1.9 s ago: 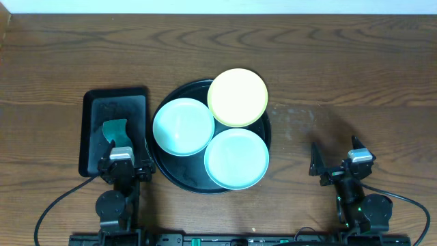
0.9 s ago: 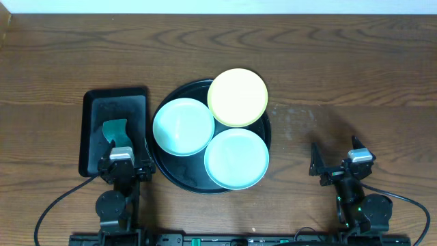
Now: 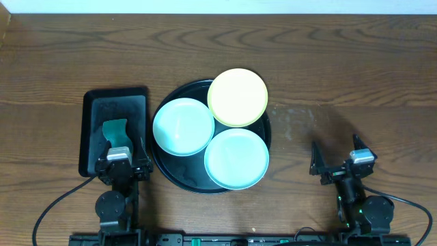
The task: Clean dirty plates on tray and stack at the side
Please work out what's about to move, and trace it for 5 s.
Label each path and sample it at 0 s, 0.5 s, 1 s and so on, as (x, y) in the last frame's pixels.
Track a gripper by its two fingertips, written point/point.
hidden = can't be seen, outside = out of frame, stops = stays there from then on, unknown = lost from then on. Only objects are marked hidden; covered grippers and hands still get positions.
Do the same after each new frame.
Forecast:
robot's left gripper: (110, 142)/(138, 138) (100, 131)/(130, 126) (96, 98)/(128, 94) (110, 82)/(140, 78) (110, 87)/(139, 82) (79, 102)/(106, 90) (76, 108)/(103, 95) (77, 111)/(104, 98) (94, 133)/(117, 123) (109, 142)/(123, 137) (118, 140)/(119, 140)
robot's right gripper: (315, 141)/(353, 135) (323, 128)/(363, 122) (315, 82)/(353, 73) (301, 60)/(332, 59) (239, 87)/(257, 86) (210, 113)/(220, 112) (211, 127)/(217, 126) (213, 124)/(213, 124) stops

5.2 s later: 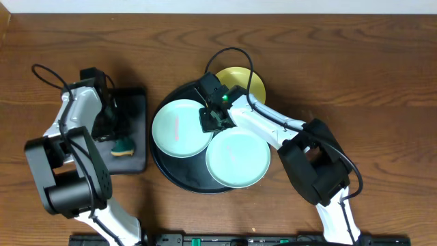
mint green plate: (182, 128) (182, 128) (182, 128) (182, 128) (181, 128) (180, 128) (180, 128) (183, 127) (187, 122) (179, 102) (183, 89)
yellow plate: (236, 96) (236, 96) (236, 96) (236, 96) (235, 96) (234, 96) (234, 96) (229, 95) (222, 92) stops
green and yellow sponge: (120, 137) (139, 113) (153, 120) (166, 126) (177, 126) (175, 118) (159, 103) (116, 112) (103, 118) stops
robot's left gripper: (119, 136)/(121, 135) (139, 112)/(140, 111) (170, 122)/(171, 122) (186, 124)/(187, 123) (160, 129)/(161, 128) (186, 120)/(187, 119) (155, 103)/(156, 103) (98, 116)/(99, 115) (96, 116)/(97, 115) (98, 116)/(100, 115) (99, 114)/(101, 113)
robot's right gripper: (212, 124)/(212, 124) (212, 124)/(212, 124) (212, 124)/(212, 124) (212, 124)/(212, 124) (210, 124)/(210, 124) (211, 124)/(211, 124) (211, 124)/(211, 124) (206, 124)/(206, 124) (217, 105)/(217, 105) (207, 96)/(207, 96) (198, 85)/(198, 85)

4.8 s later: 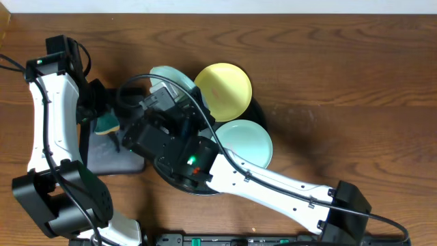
mint green plate: (177, 87) (192, 92) (208, 97) (289, 99) (305, 111) stops
mint green plate: (240, 150) (240, 150) (240, 150) (240, 150) (240, 150) (240, 150) (240, 150) (241, 148) (224, 151) (206, 154) (206, 154)
green and yellow sponge: (104, 117) (105, 117) (105, 117) (107, 115) (112, 110) (116, 108) (123, 105) (123, 105) (126, 107) (149, 119) (187, 137)
robot's left gripper: (99, 114)/(100, 113) (99, 114)/(101, 113) (99, 114)/(101, 113) (100, 113)/(102, 112) (109, 107)/(110, 106) (110, 106)/(111, 105) (118, 103)/(120, 102) (118, 103)/(120, 102) (118, 103)/(120, 102) (149, 119)/(150, 118) (185, 137)/(187, 136)
robot's right gripper: (198, 89)/(198, 89) (202, 99)/(202, 99) (240, 82)/(240, 82) (332, 94)/(332, 94) (337, 118)/(337, 118) (321, 113)/(332, 117) (271, 129)/(284, 129) (267, 137)/(267, 137) (247, 141)/(247, 141) (236, 149)/(236, 149) (236, 149)/(236, 149)

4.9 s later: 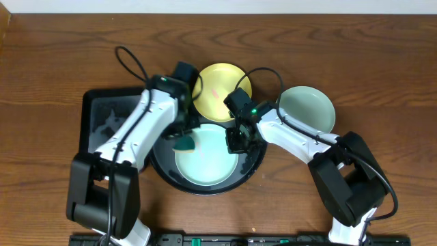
green and yellow sponge: (184, 135) (199, 146) (208, 155) (196, 155) (203, 156) (206, 154) (208, 150) (191, 152) (205, 147) (197, 149) (204, 151)
robot's left gripper: (180, 132)/(182, 132) (197, 149)/(198, 149) (211, 155)/(212, 155) (188, 157)/(189, 157) (203, 157)/(204, 157) (192, 156)/(194, 155) (205, 149)/(207, 149) (185, 154)/(186, 154) (208, 151)/(210, 151) (182, 150)/(184, 149) (209, 160)/(211, 160)

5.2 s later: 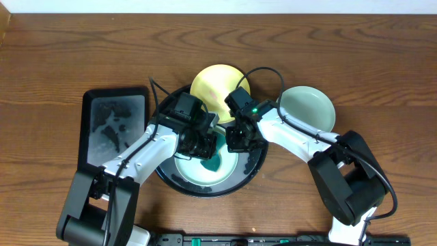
yellow plate: (221, 94) (221, 94) (221, 94) (221, 94) (221, 94) (221, 94) (221, 94) (225, 92) (225, 92) (211, 96) (211, 96)
green and yellow sponge: (213, 152) (195, 146) (195, 146) (195, 146) (195, 146) (195, 146) (195, 145) (195, 141) (195, 141) (186, 153) (164, 140)
robot's left gripper: (212, 151)/(214, 151) (188, 147)/(190, 147) (192, 147)/(193, 147) (192, 148)/(193, 148) (191, 149)/(192, 149) (191, 149)/(192, 149) (191, 150)/(192, 149) (191, 147)/(193, 146) (192, 146)/(193, 145) (182, 158)/(184, 157) (161, 138)/(162, 137)

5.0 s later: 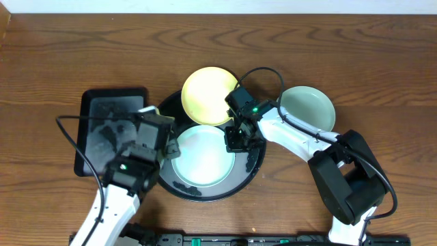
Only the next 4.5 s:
yellow plate: (211, 96) (211, 96) (211, 96) (211, 96) (214, 96) (221, 96) (222, 96) (224, 96) stops
green and yellow sponge: (164, 140) (128, 138) (120, 134) (117, 133) stops
robot's left gripper: (161, 138)/(162, 137) (122, 134)/(123, 133) (113, 134)/(114, 133) (113, 129)/(115, 129) stops
robot's right gripper: (233, 149)/(233, 149) (234, 139)/(234, 139) (230, 134)/(235, 133) (227, 141)/(232, 140) (228, 144)/(228, 144) (248, 126)/(248, 126) (243, 121)/(248, 120) (235, 142)/(237, 142) (232, 142)/(232, 142) (229, 142)/(229, 142)

